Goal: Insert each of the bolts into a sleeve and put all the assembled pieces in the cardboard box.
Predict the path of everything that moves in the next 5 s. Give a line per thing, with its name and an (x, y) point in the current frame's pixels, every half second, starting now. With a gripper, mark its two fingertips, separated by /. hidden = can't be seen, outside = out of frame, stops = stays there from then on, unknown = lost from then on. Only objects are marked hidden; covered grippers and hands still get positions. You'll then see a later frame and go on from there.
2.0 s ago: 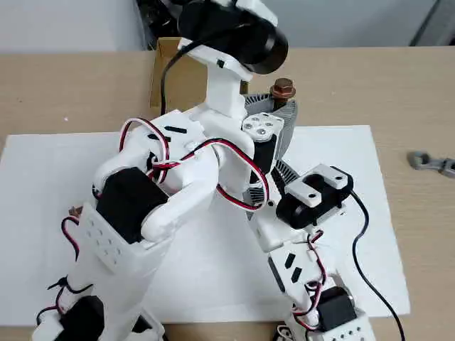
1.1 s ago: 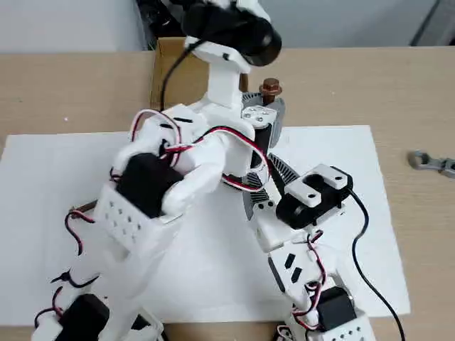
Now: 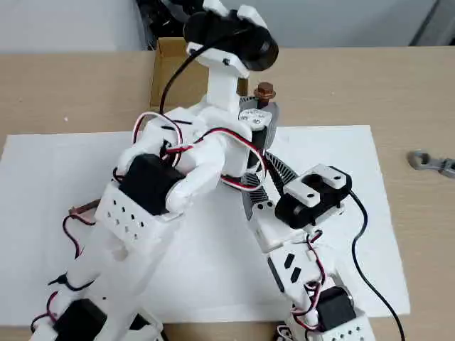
copper bolt: (263, 99) (257, 121) (258, 141) (254, 135) hidden hidden hidden (235, 87) stops
black sleeve: hidden hidden (257, 157) (253, 145) hidden hidden hidden hidden (236, 94) stops
copper bolt with black sleeve: hidden hidden (226, 87) (226, 87) hidden hidden hidden (211, 87) stops
left gripper: (255, 99)/(274, 104) (250, 120)/(268, 124) (229, 109)/(258, 115) (166, 106)/(189, 110) (125, 130)/(149, 131) (121, 146)/(142, 150) (117, 149)/(138, 153) (111, 150)/(133, 152) (120, 155)/(142, 159) (125, 161)/(144, 166) (130, 165)/(145, 170)
right gripper: (250, 158)/(265, 151) (250, 158)/(265, 152) (247, 159)/(265, 151) (236, 131)/(253, 125) (216, 92)/(231, 87) (213, 79)/(227, 76) (218, 82)/(234, 79) (223, 88)/(242, 85) (256, 104)/(277, 102) (279, 122)/(302, 120) (283, 127)/(306, 125)

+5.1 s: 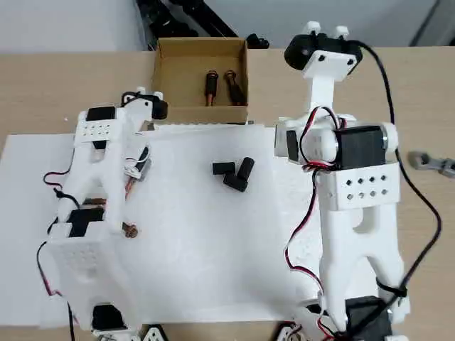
copper bolt: (134, 177) (119, 162) (105, 142) (94, 112) (93, 137) (93, 142) (94, 144) (94, 145) (95, 144) (95, 139) (95, 133)
left gripper: (131, 166)/(146, 170) (116, 149)/(131, 153) (101, 131)/(117, 134) (85, 116)/(105, 118) (84, 137)/(104, 137) (84, 141)/(104, 142) (84, 144)/(104, 145) (86, 145)/(105, 147) (87, 144)/(106, 146) (87, 138)/(105, 139) (87, 131)/(105, 132)
right gripper: (283, 127)/(306, 125) (270, 160)/(292, 154) (254, 186)/(275, 177) (232, 183)/(252, 174) (225, 183)/(245, 171) (226, 188)/(242, 173) (227, 191)/(241, 175) (229, 192)/(241, 176) (233, 192)/(243, 176) (244, 186)/(259, 174) (254, 179)/(275, 172)

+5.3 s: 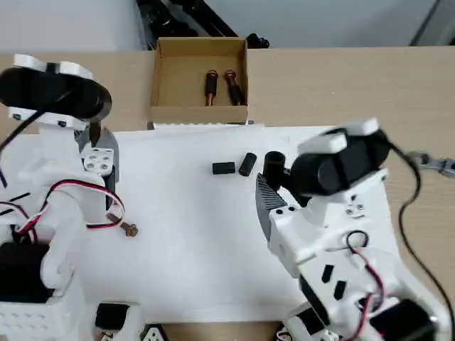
copper bolt: (95, 129) (102, 99) (163, 83) (196, 85) (217, 93) (230, 99) (231, 101) (231, 110) (230, 117) (230, 132) (232, 148)
black sleeve: (274, 169) (230, 173) (221, 170) (220, 164) hidden hidden hidden hidden hidden hidden hidden
left gripper: (87, 127)/(105, 128) (94, 103)/(113, 97) (154, 90)/(175, 86) (186, 88)/(210, 89) (208, 98)/(229, 98) (222, 104)/(241, 104) (223, 105)/(241, 105) (223, 112)/(242, 115) (223, 118)/(240, 122) (224, 124)/(243, 130) (215, 126)/(239, 132)
right gripper: (260, 175)/(284, 170) (220, 178)/(239, 171) (212, 174)/(230, 164) (212, 169)/(231, 158) (219, 166)/(237, 154) (223, 164)/(240, 152) (223, 165)/(240, 153) (223, 165)/(240, 153) (223, 165)/(241, 153) (224, 165)/(242, 153) (226, 163)/(244, 152)

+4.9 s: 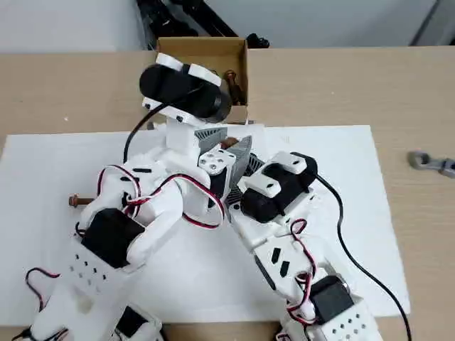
copper bolt with black sleeve: (211, 87) (211, 87) (211, 87) (210, 87) (206, 87) (201, 87) stops
copper bolt: (230, 148) (237, 143) (231, 114) hidden hidden (225, 80) stops
black sleeve: hidden (237, 153) (231, 126) hidden hidden hidden hidden (226, 94) stops
left gripper: (226, 129)/(250, 136) (176, 122)/(201, 126) (149, 146)/(165, 152) (134, 153)/(150, 159) (109, 153)/(128, 156) (85, 153)/(106, 153) (70, 159)/(94, 159) (60, 170)/(89, 170) (75, 217)/(93, 192) (78, 215)/(94, 191) (78, 209)/(90, 193)
right gripper: (225, 165)/(243, 153) (227, 152)/(247, 143) (219, 117)/(237, 111) (209, 79)/(227, 75) (211, 85)/(231, 81) (212, 91)/(235, 87) (220, 107)/(242, 103) (232, 129)/(253, 124) (232, 129)/(253, 124) (234, 139)/(255, 132) (227, 141)/(248, 134)

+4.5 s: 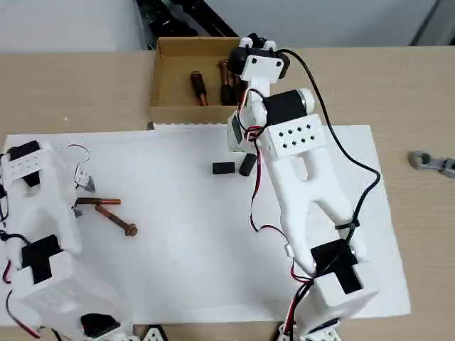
copper bolt: (95, 201) (93, 201) (82, 188) (55, 157) (28, 126) (30, 133) (31, 135) (31, 135) (31, 135) (31, 135) (29, 120)
left gripper: (78, 215)/(94, 191) (78, 209)/(90, 193) (69, 194)/(80, 183) (47, 163)/(61, 154) (26, 133)/(42, 124) (28, 138)/(44, 130) (28, 141)/(45, 132) (28, 141)/(45, 132) (28, 141)/(45, 132) (28, 141)/(45, 132) (24, 127)/(44, 117)
right gripper: (234, 139)/(255, 132) (227, 141)/(248, 134) (221, 143)/(243, 136) (218, 144)/(242, 139) (214, 146)/(240, 142) (225, 151)/(249, 157) (230, 158)/(252, 166) (231, 161)/(252, 168) (235, 163)/(254, 169) (237, 163)/(255, 170) (249, 143)/(269, 144)

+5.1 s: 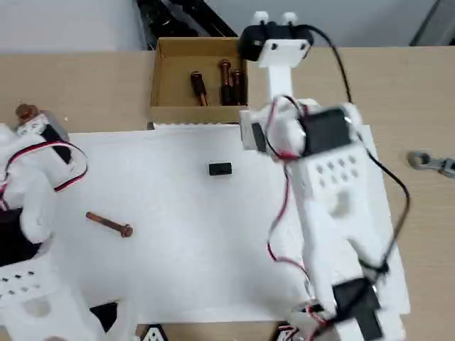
copper bolt: (28, 117) (87, 83) (121, 79) (165, 80) (210, 92) (210, 94) (214, 94) (213, 96) (210, 99) (218, 110) (219, 125)
black sleeve: hidden (285, 167) (247, 166) (233, 150) (227, 151) (226, 146) (226, 148) (226, 149) (226, 150) hidden hidden
left gripper: (23, 124)/(43, 114) (78, 90)/(99, 80) (111, 85)/(133, 78) (155, 84)/(179, 79) (200, 94)/(223, 89) (201, 97)/(223, 92) (203, 97)/(227, 95) (202, 98)/(226, 98) (200, 101)/(224, 102) (208, 112)/(229, 114) (208, 123)/(245, 126)
right gripper: (252, 138)/(273, 138) (272, 173)/(296, 170) (237, 170)/(257, 163) (222, 152)/(243, 143) (217, 153)/(236, 144) (216, 149)/(234, 139) (218, 151)/(234, 139) stops

